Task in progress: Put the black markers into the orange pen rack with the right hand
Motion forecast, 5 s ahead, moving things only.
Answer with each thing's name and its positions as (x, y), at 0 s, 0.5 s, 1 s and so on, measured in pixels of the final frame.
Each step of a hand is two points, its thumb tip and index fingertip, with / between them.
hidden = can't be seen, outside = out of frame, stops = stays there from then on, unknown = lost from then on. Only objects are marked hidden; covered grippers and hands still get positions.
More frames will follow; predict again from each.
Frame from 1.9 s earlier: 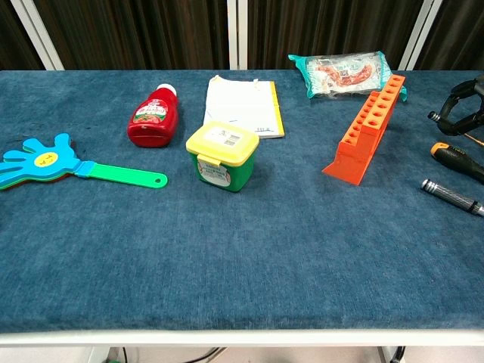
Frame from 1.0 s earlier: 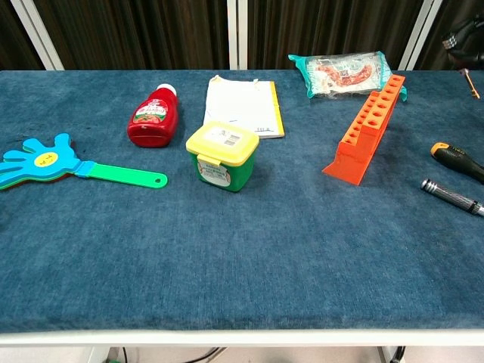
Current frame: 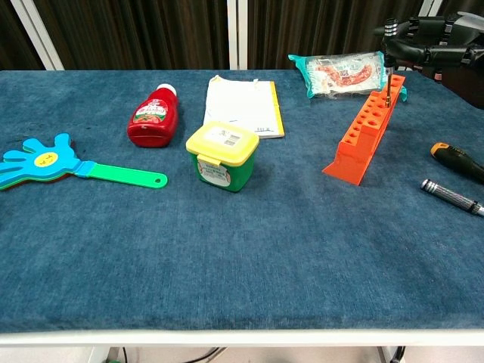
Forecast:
small black precision screwdriver: (390, 57) (380, 70) (376, 72) (376, 94) (385, 105) (402, 103) (398, 104) (396, 105) (397, 103) (393, 97) (385, 95)
right hand: (386, 46)/(389, 35) (374, 60)/(377, 48) (371, 62)/(373, 51) (372, 76)/(378, 68) (387, 76)/(392, 52) (402, 71)/(413, 32) (408, 102)/(403, 65) (408, 116)/(397, 88) (402, 106)/(400, 91) (397, 99)/(398, 86) (387, 95)/(388, 85)

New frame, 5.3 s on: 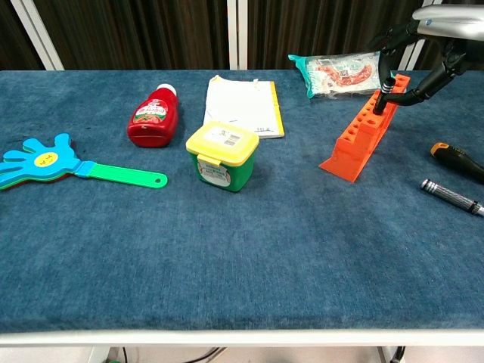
silver-gray textured screwdriver: (458, 200) (458, 200) (458, 200) (458, 200) (458, 200) (458, 200) (458, 200) (456, 203) (456, 203) (457, 196) (475, 108)
right hand: (384, 97)/(384, 85) (384, 100)/(378, 69) (422, 102)/(411, 35) (471, 124)/(464, 67) (470, 188)/(457, 170) (459, 201)/(448, 176) (447, 206)/(442, 188) (430, 207)/(435, 192) (431, 209)/(435, 194) (437, 198)/(436, 185) (470, 97)/(473, 83)

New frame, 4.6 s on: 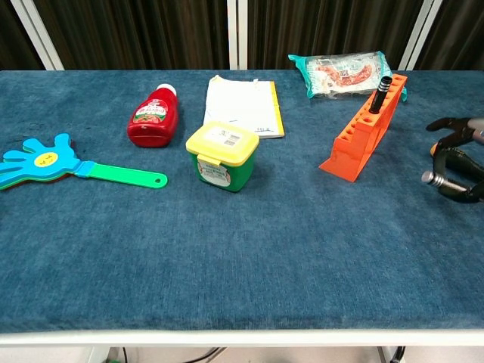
small black precision screwdriver: (380, 96) (380, 96) (380, 96) (387, 98) (390, 99) (379, 96) stops
silver-gray textured screwdriver: (458, 188) (479, 88) (441, 42) (417, 19) (413, 28) (407, 36) (404, 45) (399, 61) (396, 70) stops
right hand: (439, 190)/(439, 177) (478, 74)/(482, 59) outside outside (424, 4)/(426, 0) (416, 3)/(421, 0) (411, 16)/(415, 9) (408, 30)/(415, 8) (419, 33)/(436, 7) (460, 111)/(476, 65) (470, 158)/(471, 133)

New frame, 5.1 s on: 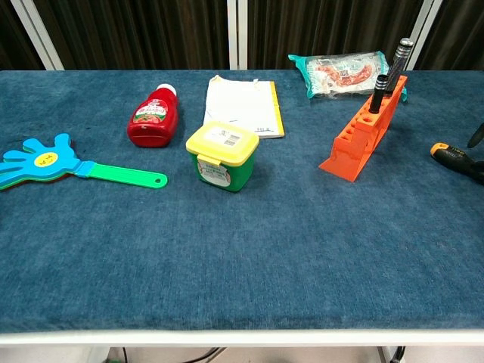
black and orange screwdriver: (464, 164) (463, 165) (462, 161) (463, 106) (457, 37) (437, 18) (430, 21) (425, 23) (421, 29) (416, 40) (408, 56)
right hand: (471, 166)/(469, 147) (466, 166)/(459, 148) (464, 163)/(453, 146) (467, 97)/(465, 81) outside outside outside outside (436, 0)/(441, 0) (428, 6)/(436, 0) (417, 17)/(436, 0)

